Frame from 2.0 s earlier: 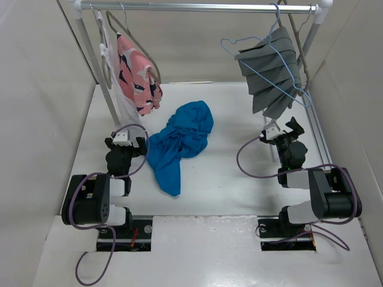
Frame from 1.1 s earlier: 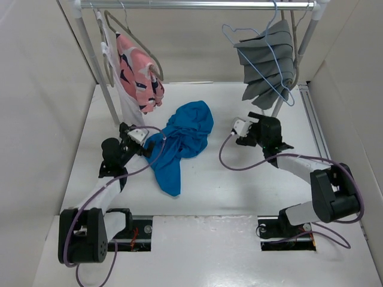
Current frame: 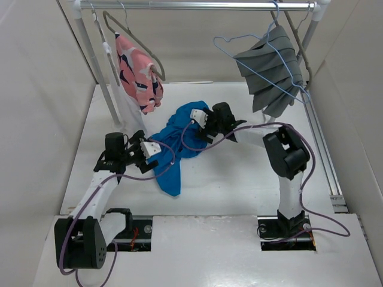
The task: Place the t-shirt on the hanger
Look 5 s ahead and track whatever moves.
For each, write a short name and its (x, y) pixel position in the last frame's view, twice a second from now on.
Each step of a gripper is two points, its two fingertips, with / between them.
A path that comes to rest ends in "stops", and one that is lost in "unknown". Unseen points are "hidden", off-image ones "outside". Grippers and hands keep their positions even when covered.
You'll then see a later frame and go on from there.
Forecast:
blue t-shirt: (180, 141) (178, 148) (171, 167) (171, 167) (170, 166) (171, 165) (177, 161) (187, 151) (184, 157) (183, 161) (183, 161)
robot's left gripper: (147, 140)/(157, 160) (155, 135)/(162, 156) (175, 125)/(179, 147) (190, 143)/(191, 145) (185, 142)/(186, 144) (184, 141)/(185, 143) (177, 139)/(180, 157) (184, 109)/(193, 133) (190, 123)/(192, 132) (186, 142)/(186, 144) (172, 165)/(172, 169)
robot's right gripper: (200, 137)/(205, 121) (194, 140)/(194, 140) (187, 138)/(187, 138) (187, 145)/(185, 130) (212, 161)/(213, 143) (209, 160)/(209, 155) (212, 114)/(212, 114) (193, 106)/(193, 106) (191, 126)/(191, 126) (202, 148)/(202, 128) (198, 152)/(198, 136)

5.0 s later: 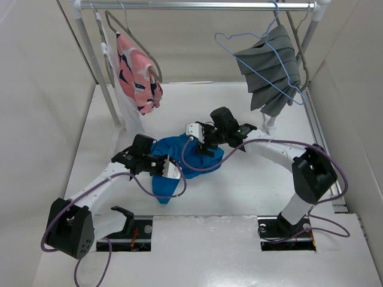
blue t-shirt: (183, 161) (183, 161) (185, 160) (187, 158) (187, 157) (187, 157) (186, 156) (185, 153) (182, 153) (181, 154) (184, 152)
robot's left gripper: (172, 165)/(171, 170) (173, 156)/(172, 170) (181, 149)/(180, 169) (186, 145)/(187, 164) (187, 122)/(195, 142) (197, 126)/(197, 127) (195, 124)/(196, 126) (191, 122)/(192, 124) (183, 114)/(193, 133) (194, 123)/(195, 127) (191, 122)/(192, 124)
robot's right gripper: (197, 153)/(197, 137) (197, 153)/(197, 151) (201, 134)/(201, 134) (203, 125)/(203, 125) (198, 123)/(198, 123) (193, 132)/(194, 112) (212, 150)/(214, 130) (202, 125)/(202, 125) (196, 123)/(196, 123) (195, 127)/(195, 126) (205, 114)/(206, 89)

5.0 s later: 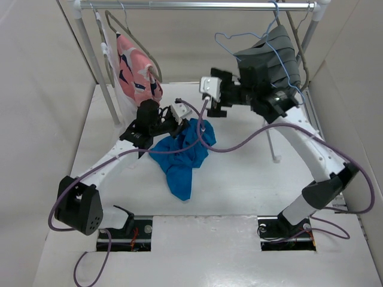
light blue wire hanger: (263, 59) (263, 59) (255, 56) (248, 54) (244, 65) (241, 125) (234, 145) (230, 145) (225, 142) (227, 142) (226, 145)
robot's left gripper: (190, 123)/(191, 124) (189, 124)/(190, 125) (189, 123)/(190, 124) (189, 123)/(190, 124) (188, 123)/(189, 124) (192, 115)/(193, 116) (192, 111)/(194, 112) (192, 113)/(193, 114) (190, 113)/(192, 113) (185, 119)/(190, 123) (174, 125)/(184, 130)
robot's right gripper: (205, 108)/(207, 82) (256, 43)/(270, 23) (257, 53)/(265, 41) (258, 50)/(258, 50) (249, 57)/(249, 57) (251, 134)/(251, 134) (237, 140)/(237, 140) (232, 140)/(232, 140) (227, 136)/(227, 136) (236, 132)/(236, 132) (228, 139)/(228, 139)

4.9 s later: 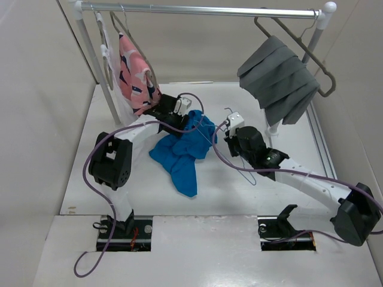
blue t-shirt: (186, 148) (186, 149) (184, 160) (184, 168) (184, 168) (184, 168) (184, 168) (184, 167) (185, 159) (187, 133) (189, 122)
light blue wire hanger: (226, 144) (226, 149) (232, 142) (229, 143) (230, 142) (228, 142) (220, 148) (217, 148) (223, 135) (219, 125) (217, 128)
robot's left gripper: (172, 128)/(182, 133) (182, 124)/(189, 127) (179, 144)/(180, 144) (178, 129)/(183, 134) (176, 127)/(181, 131) (179, 131)/(182, 133) (181, 133)/(182, 134) (182, 126)/(183, 127) (191, 115)/(192, 115) (204, 109)/(205, 109) (194, 97)/(195, 98)
robot's right gripper: (228, 141)/(228, 141) (225, 146)/(225, 146) (233, 138)/(233, 138) (229, 140)/(229, 140) (230, 138)/(230, 138) (227, 138)/(227, 138) (220, 144)/(220, 144) (219, 144)/(219, 144) (227, 129)/(227, 129) (212, 116)/(212, 116) (211, 127)/(211, 127)

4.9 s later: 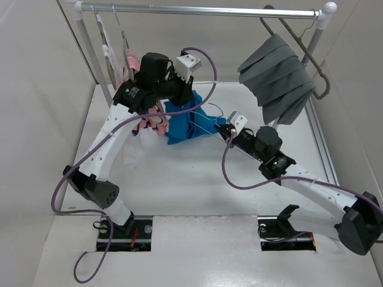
blue t-shirt: (190, 120) (187, 132) (188, 137) (188, 140) (188, 141) (187, 140) (188, 139) (188, 138) (188, 138) (192, 141) (201, 148)
light blue wire hanger: (217, 128) (219, 128) (222, 128) (219, 132) (219, 135) (219, 132) (216, 120) (216, 112) (216, 110) (210, 114) (206, 131)
robot's left gripper: (194, 96)/(196, 97) (208, 109)/(209, 111) (205, 128)/(206, 130) (194, 106)/(201, 125) (201, 108)/(202, 131) (202, 126)/(202, 127) (196, 122)/(196, 124) (195, 120)/(196, 121) (196, 120)/(197, 121) (196, 118)/(197, 119) (184, 140)/(184, 142)
robot's right gripper: (213, 126)/(213, 126) (214, 122)/(214, 122) (219, 120)/(219, 120) (216, 127)/(216, 127) (213, 130)/(213, 130) (216, 130)/(216, 130) (236, 121)/(257, 105) (216, 157)/(228, 146) (211, 138)/(219, 134) (208, 144)/(208, 144) (243, 148)/(243, 148)

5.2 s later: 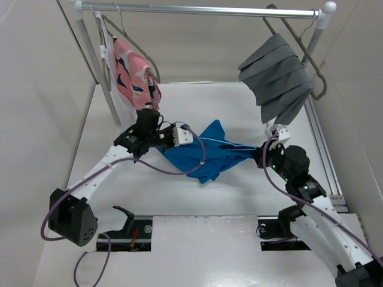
blue t-shirt: (206, 152) (211, 153) (209, 150) (211, 151) (210, 151) (211, 153) (213, 156) (215, 156) (223, 154) (241, 154) (253, 146)
light blue wire hanger: (206, 142) (209, 135) (209, 127) (209, 130) (209, 134) (208, 137) (209, 136) (210, 136) (217, 136) (239, 134) (259, 120)
robot's left gripper: (182, 139)/(182, 140) (185, 129)/(185, 131) (184, 122)/(184, 124) (182, 117)/(182, 119) (182, 130)/(182, 132) (186, 132)/(186, 134) (192, 129)/(192, 131) (190, 133)/(190, 135) (192, 131)/(192, 134) (207, 121)/(211, 142) (177, 115)/(195, 130)
robot's right gripper: (252, 149)/(252, 149) (257, 143)/(257, 143) (253, 140)/(253, 140) (254, 136)/(254, 136) (241, 136)/(241, 136) (234, 144)/(240, 128) (220, 146)/(222, 130) (215, 143)/(217, 132) (210, 136)/(210, 136) (236, 133)/(236, 133) (260, 113)/(260, 113)

